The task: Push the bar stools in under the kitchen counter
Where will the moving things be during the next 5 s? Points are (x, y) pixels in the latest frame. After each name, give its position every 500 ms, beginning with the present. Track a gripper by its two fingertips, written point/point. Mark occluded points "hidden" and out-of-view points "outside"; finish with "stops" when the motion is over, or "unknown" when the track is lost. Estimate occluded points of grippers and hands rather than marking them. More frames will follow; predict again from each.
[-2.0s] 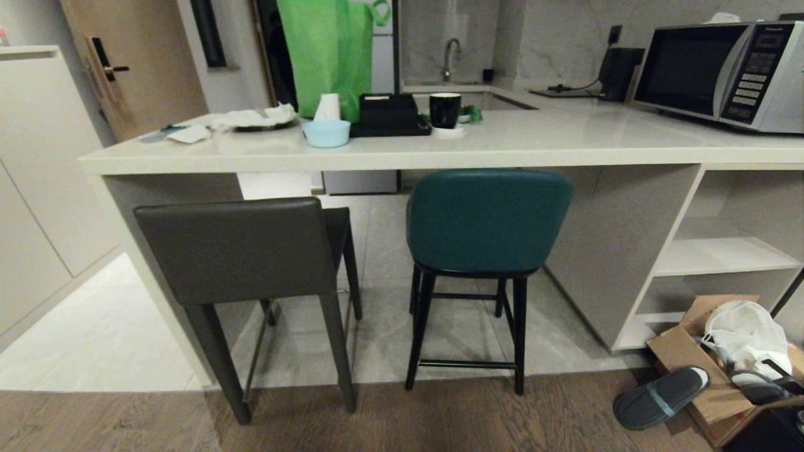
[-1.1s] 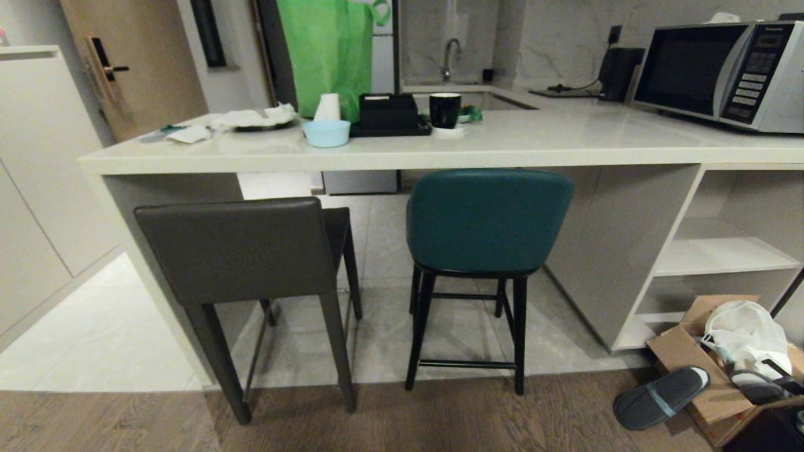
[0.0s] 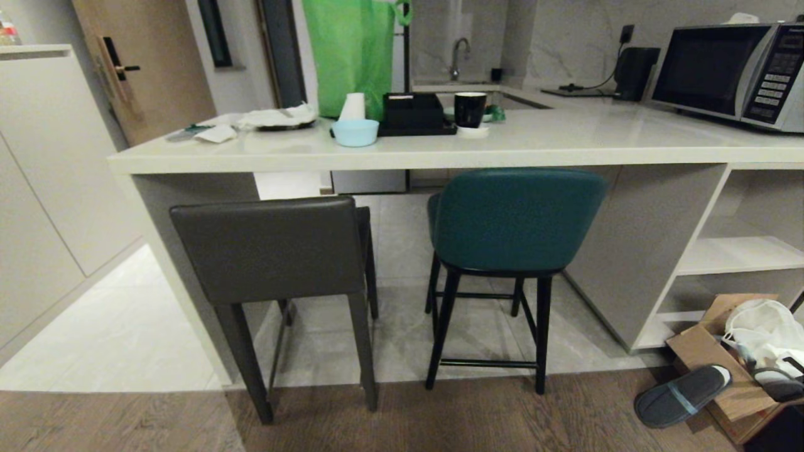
dark grey bar stool: (280, 276) (320, 276) (358, 277) (376, 283) (393, 289) (391, 316) (388, 343) (387, 354) stops
teal bar stool: (509, 257) (541, 257) (571, 257) (588, 259) (604, 262) (633, 287) (661, 312) (672, 321) stops
robot's left gripper: outside outside outside outside outside outside outside outside outside (134, 348)/(136, 348) (206, 312)/(228, 327)
robot's right gripper: outside outside outside outside outside outside outside outside outside (721, 333)/(722, 333) (611, 332)/(627, 320)

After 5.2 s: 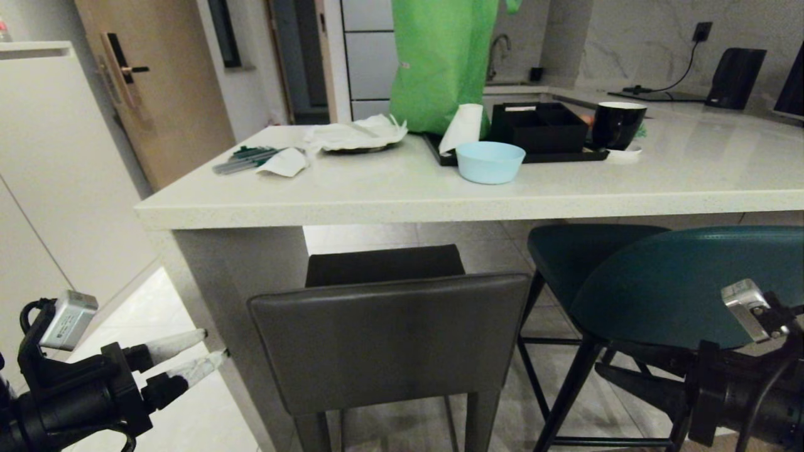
teal bar stool: (672, 321) (672, 321) (672, 321) (672, 321) (672, 321) (672, 321) (664, 308) (632, 278) (602, 256) (580, 240) (569, 232)
robot's left gripper: (210, 324)/(229, 346) (231, 322)/(235, 362) (254, 310)/(259, 346) (271, 313)/(280, 347) (289, 322)/(305, 356) (292, 328)/(308, 365) (288, 337)/(306, 375) (286, 334)/(304, 374) stops
robot's right gripper: (596, 357)/(609, 333) (567, 362)/(566, 319) (525, 344)/(529, 304) (480, 331)/(489, 293) (466, 338)/(476, 298) (456, 351)/(467, 309) stops

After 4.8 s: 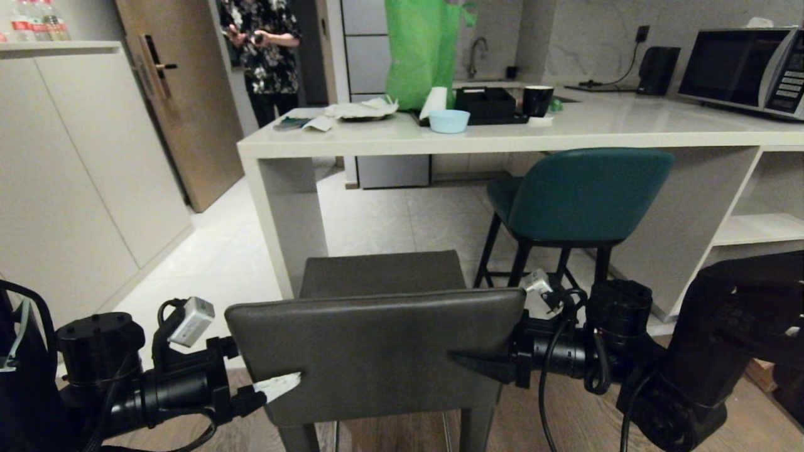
robot's left gripper: (284, 331)/(303, 373) (260, 329)/(282, 365) (220, 344)/(236, 384) (152, 308)/(190, 330) (108, 241)/(175, 229) (74, 230)/(144, 204) outside outside outside outside outside
robot's right gripper: (451, 351)/(464, 310) (478, 353)/(487, 314) (530, 368)/(533, 326) (562, 312)/(588, 285) (648, 197)/(721, 201) (793, 144)/outside outside outside outside outside outside

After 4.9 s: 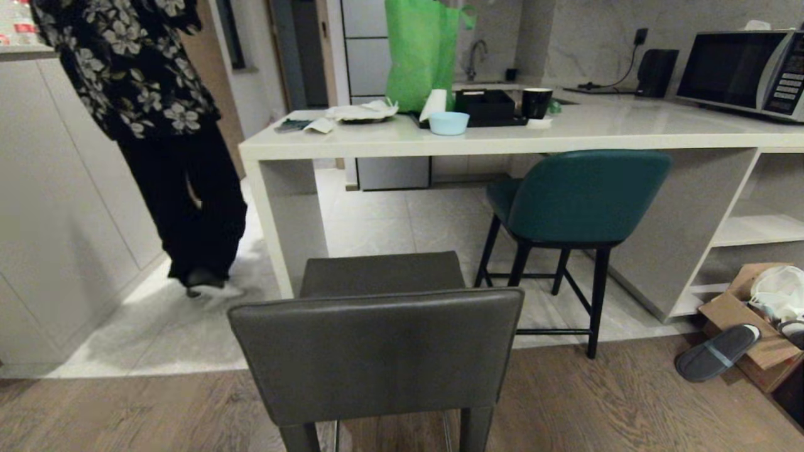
dark grey bar stool: (379, 362) (379, 362) (379, 362) (377, 362) (346, 361) (314, 360) (269, 358) (222, 356) (176, 354) (147, 352) (119, 350)
teal bar stool: (569, 232) (569, 232) (569, 232) (568, 232) (554, 233) (540, 233) (520, 234) (492, 234) (462, 234) (432, 234) (400, 235)

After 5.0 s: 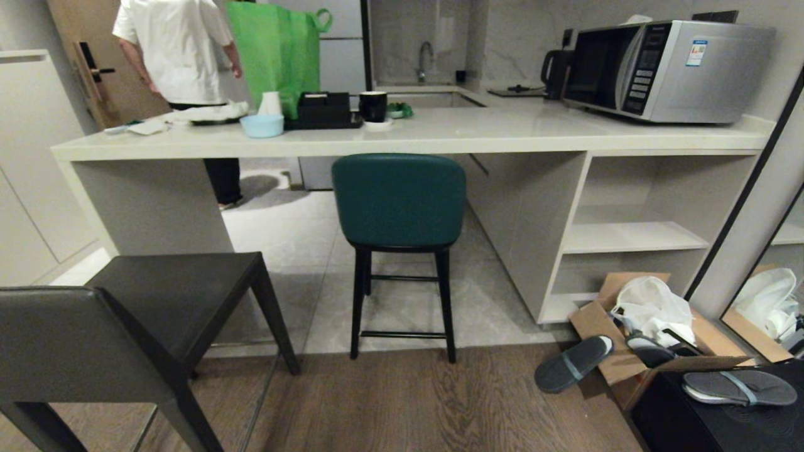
dark grey bar stool: (119, 350) (112, 353) (104, 372) (92, 392) (85, 409) (81, 421) (77, 429) stops
teal bar stool: (400, 235) (391, 237) (392, 251) (391, 268) (391, 291) (390, 309) (390, 323) (389, 330) stops
robot's left gripper: outside outside outside outside outside outside outside outside (61, 365)/(64, 365) (214, 315)/(216, 315) (258, 294)/(260, 294)
robot's right gripper: outside outside outside outside outside outside outside outside outside (629, 319)/(630, 318) (544, 316)/(545, 316)

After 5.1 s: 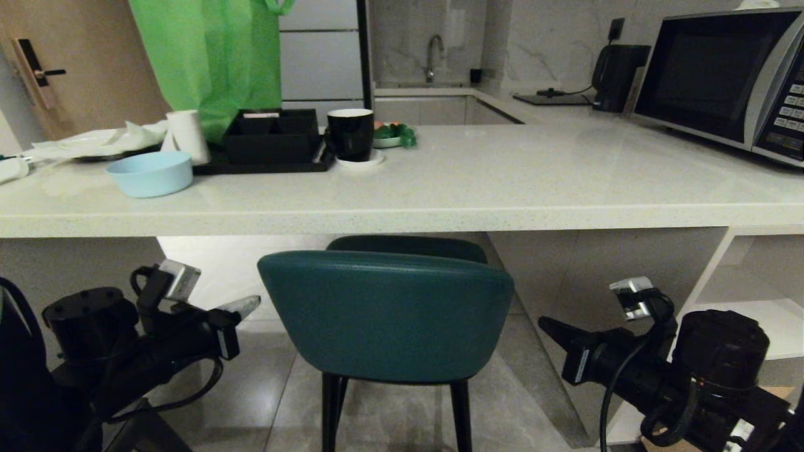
dark grey bar stool: (75, 433) (75, 433) (75, 433) (75, 433) (75, 433) (75, 433) (75, 433) (75, 433) (77, 431) (86, 416) (90, 404)
teal bar stool: (389, 330) (389, 330) (381, 325) (408, 323) (410, 323) (410, 323) (410, 323) (406, 327) (402, 331) stops
robot's left gripper: (260, 293)/(261, 294) (272, 279)/(273, 279) (289, 274)/(290, 274) (317, 288)/(318, 288) (273, 275)/(274, 275) (265, 251)/(266, 251) (286, 246)/(288, 246) (311, 259)/(313, 259) (315, 275)/(317, 275) stops
robot's right gripper: (539, 315)/(540, 315) (503, 298)/(504, 298) (487, 308)/(488, 307) (507, 298)/(508, 298) (541, 303)/(542, 303) (542, 279)/(543, 279) (537, 251)/(537, 251) (497, 257)/(498, 257) (493, 262)/(494, 262) stops

